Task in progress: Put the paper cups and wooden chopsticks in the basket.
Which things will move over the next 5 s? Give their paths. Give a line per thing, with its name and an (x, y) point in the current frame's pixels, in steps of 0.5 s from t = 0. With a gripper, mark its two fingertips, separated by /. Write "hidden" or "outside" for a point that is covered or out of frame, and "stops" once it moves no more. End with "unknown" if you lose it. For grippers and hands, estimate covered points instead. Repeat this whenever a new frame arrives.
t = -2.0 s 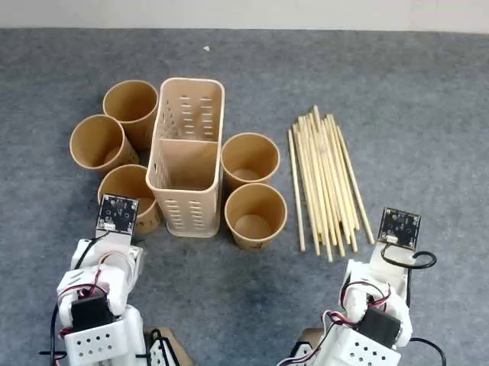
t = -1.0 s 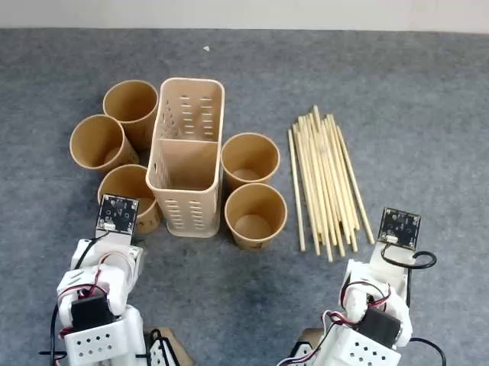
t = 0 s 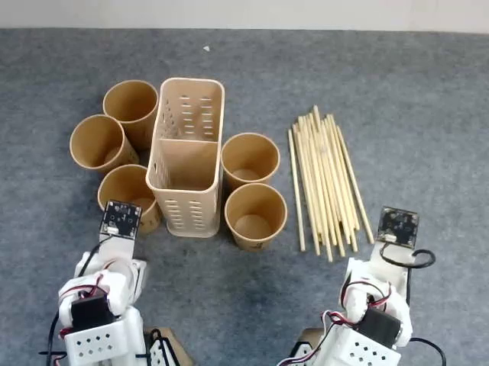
brown paper cup: (130, 199) (130, 199) (130, 199) (130, 199) (130, 199) (130, 199) (130, 199) (121, 201) (98, 205) (122, 147) (164, 83)
brown paper cup: (255, 217) (255, 217) (255, 217) (255, 217) (255, 217) (257, 219) (259, 221) (269, 219) (291, 211) (303, 183) (312, 155)
left gripper: (139, 261)/(133, 259) (91, 212)/(83, 213) (88, 192)/(61, 194) (115, 172)/(82, 173) (125, 180)/(90, 181) (124, 189)/(98, 190) (121, 196)/(105, 196) (109, 199)/(99, 199) (81, 198)/(72, 198) (103, 148)/(94, 147) (144, 93)/(135, 91)
right gripper: (369, 256)/(376, 258) (354, 243)/(361, 244) (332, 194)/(345, 193) (293, 194)/(316, 188) (274, 213)/(302, 203) (272, 218)/(294, 210) (274, 218)/(287, 213) (285, 213)/(293, 209) (310, 197)/(318, 195) (325, 168)/(334, 167) (336, 141)/(346, 140)

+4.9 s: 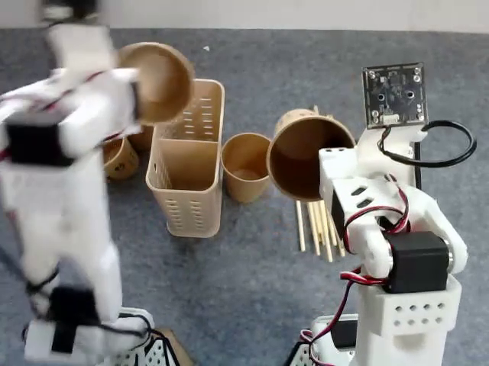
brown paper cup: (153, 82) (187, 91) (197, 101) (192, 105) (186, 108) (186, 108) (187, 108) (188, 108) (188, 108) (187, 107) (181, 106)
brown paper cup: (312, 155) (312, 155) (312, 155) (279, 128) (237, 102) (213, 104) (195, 90) (189, 101) (189, 101) (187, 100) (181, 99)
brown paper cup: (103, 147) (103, 147) (103, 147) (103, 147) (103, 147) (103, 147) (103, 147) (103, 147) (103, 147) (99, 147) (77, 139)
beige plastic basket: (186, 157) (184, 155) (182, 154) (182, 154) (182, 154) (182, 154) (182, 154) (182, 154) (182, 154) (181, 154) (176, 153)
left gripper: (132, 93)/(123, 91) (168, 98)/(159, 96) (178, 104)/(168, 103) (110, 79)/(87, 83) (24, 63)/(0, 73) outside outside (43, 109)/(15, 123) (81, 132)/(55, 143) (93, 144)/(78, 149) (66, 135)/(59, 138)
right gripper: (336, 141)/(346, 140) (336, 141)/(346, 140) (336, 141)/(346, 140) (301, 111)/(312, 109) (256, 84)/(267, 80) (226, 88)/(235, 84) (216, 86)/(230, 82) (231, 110)/(256, 101) (253, 140)/(277, 133) (264, 160)/(284, 155) (264, 162)/(281, 158)

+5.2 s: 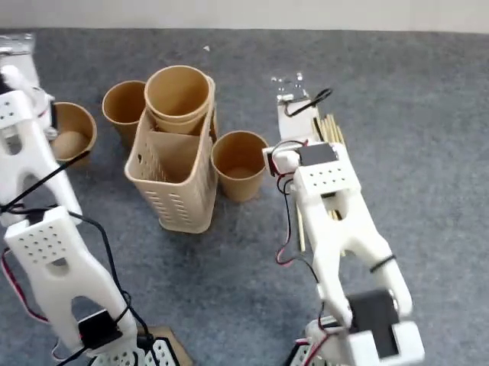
brown paper cup: (66, 135) (11, 113) (56, 84) (102, 55) (188, 94) stops
brown paper cup: (240, 165) (244, 167) (260, 157) (276, 148) (287, 143) (272, 120) (257, 97) (241, 80) (222, 84) (202, 89) (186, 93)
left gripper: (56, 132)/(48, 134) (5, 124)/(0, 127) (44, 96)/(37, 97) (84, 67)/(75, 67) (168, 98)/(159, 96) (134, 79)/(117, 80) (100, 59)/(75, 64) (72, 46)/(41, 53) (64, 52)/(34, 62) (57, 59)/(28, 70) (56, 67)/(29, 79)
right gripper: (264, 162)/(281, 158) (248, 162)/(272, 154) (268, 153)/(285, 148) (289, 143)/(298, 141) (303, 130)/(313, 128) (289, 108)/(299, 104) (275, 85)/(285, 80) (259, 68)/(271, 62) (238, 75)/(254, 67) (216, 82)/(238, 72) (208, 91)/(234, 81)

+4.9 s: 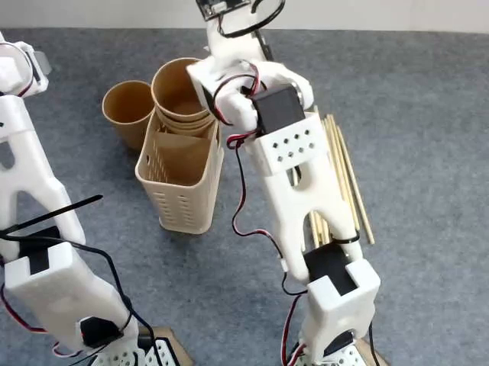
brown paper cup: (132, 114) (132, 114) (132, 114) (129, 107) (115, 68) (101, 30) (122, 39) (152, 60) (182, 81) (184, 90) (178, 91)
left gripper: (50, 65)/(23, 76) (79, 77)/(52, 88) (107, 89)/(80, 101) (126, 95)/(101, 105) (107, 72)/(89, 79) (88, 49)/(77, 53) (107, 57)/(97, 59) (135, 73)/(126, 73) (164, 88)/(154, 88) (181, 81)/(151, 80) (173, 80)/(141, 82)
right gripper: (199, 87)/(225, 75) (247, 109)/(273, 101) (296, 131)/(321, 127) (334, 153)/(359, 153) (331, 181)/(358, 181) (328, 208)/(356, 208) (326, 214)/(357, 215) (324, 214)/(358, 217) stops

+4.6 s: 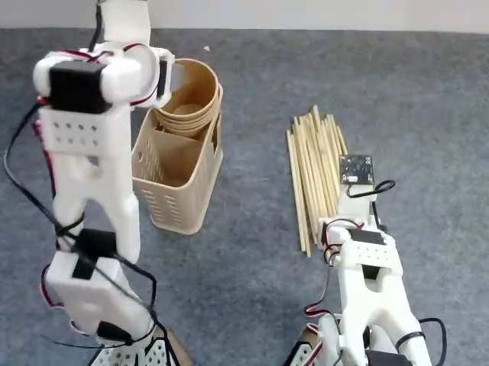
brown paper cup: (186, 108) (181, 107) (176, 106) (184, 108) (186, 109) stops
brown paper cup: (186, 103) (180, 102) (175, 101) (184, 103) (186, 104) stops
brown paper cup: (185, 99) (180, 98) (174, 97) (183, 99) (186, 100) stops
brown paper cup: (184, 95) (178, 94) (173, 93) (183, 96) (186, 97) stops
brown paper cup: (183, 91) (177, 91) (171, 90) (182, 93) (186, 94) stops
left gripper: (183, 78)/(149, 78) (170, 81)/(139, 83) (157, 84)/(130, 88) (82, 69)/(50, 76) (142, 139)/(127, 140) (145, 153)/(134, 153) (150, 161)/(139, 161) (144, 150)/(133, 149) (139, 107)/(125, 106) (105, 188)/(95, 189) (107, 217)/(99, 218)
right gripper: (322, 214)/(359, 219) (322, 214)/(359, 219) (322, 214)/(359, 219) (322, 214)/(359, 219) (322, 214)/(359, 219) (322, 214)/(359, 219) (322, 214)/(359, 219) (322, 213)/(360, 218) (324, 209)/(361, 213) (336, 181)/(374, 183) (325, 195)/(351, 194)

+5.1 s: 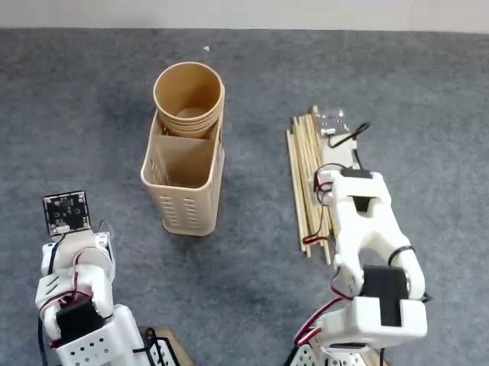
wooden chopstick: (329, 174) (329, 174) (328, 174) (329, 166) (326, 136) (285, 55) (190, 51) (183, 82) (174, 122) (168, 148) (167, 151)
wooden chopstick: (331, 184) (331, 183) (331, 182) (332, 175) (329, 145) (289, 64) (197, 60) (190, 91) (199, 133) (203, 156) (202, 155)
left gripper: (107, 223)/(99, 224) (109, 223)/(101, 224) (111, 223)/(103, 224) (112, 223)/(104, 224) (112, 223)/(104, 224) (112, 223)/(105, 224) (116, 223)/(109, 224) stops
right gripper: (323, 197)/(346, 196) (325, 197)/(341, 196) (326, 196)/(337, 195) (328, 189)/(336, 188) (323, 156)/(333, 155) (278, 59)/(293, 57) (186, 54)/(201, 49) (183, 104)/(196, 98) (184, 135)/(207, 121) (262, 147)/(289, 135) (341, 167)/(364, 163)

